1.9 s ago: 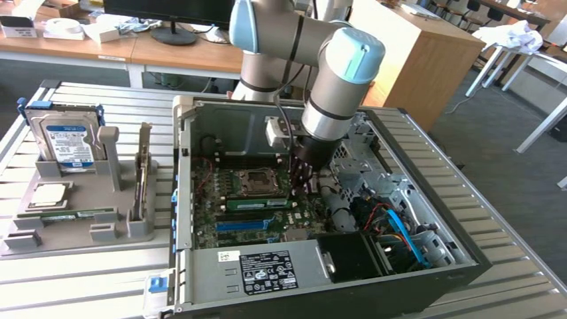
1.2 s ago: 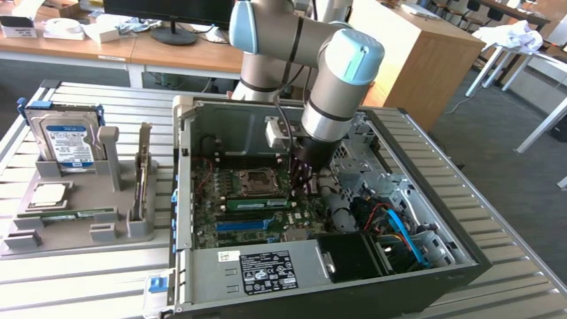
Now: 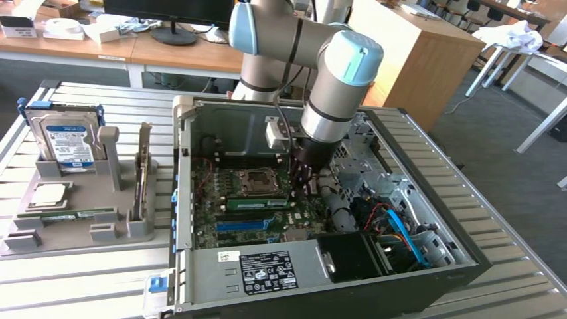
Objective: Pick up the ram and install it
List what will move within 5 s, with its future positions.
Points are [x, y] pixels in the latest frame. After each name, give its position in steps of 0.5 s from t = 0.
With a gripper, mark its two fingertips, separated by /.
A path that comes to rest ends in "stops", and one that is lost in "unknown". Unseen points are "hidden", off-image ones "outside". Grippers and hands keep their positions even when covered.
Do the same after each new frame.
gripper: [291, 202]/[291, 202] [291, 201]/[291, 201] [292, 198]/[292, 198] [293, 194]/[293, 195] [294, 192]/[294, 192] [294, 192]/[294, 192] [287, 192]/[287, 193] [277, 193]/[277, 193] [267, 193]/[267, 193] [258, 193]/[258, 194] [250, 194]/[250, 194]

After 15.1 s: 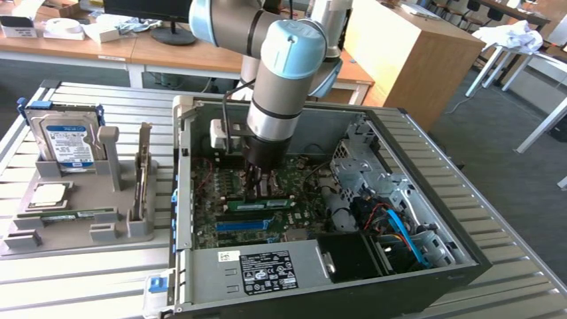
gripper: [248, 203]/[248, 203] [250, 194]/[250, 194] [252, 184]/[253, 184] [254, 177]/[254, 177] [255, 171]/[255, 172] [256, 166]/[256, 166] [258, 160]/[258, 160] [259, 155]/[259, 155] [259, 155]/[259, 155] [263, 155]/[263, 155] [268, 155]/[268, 155]

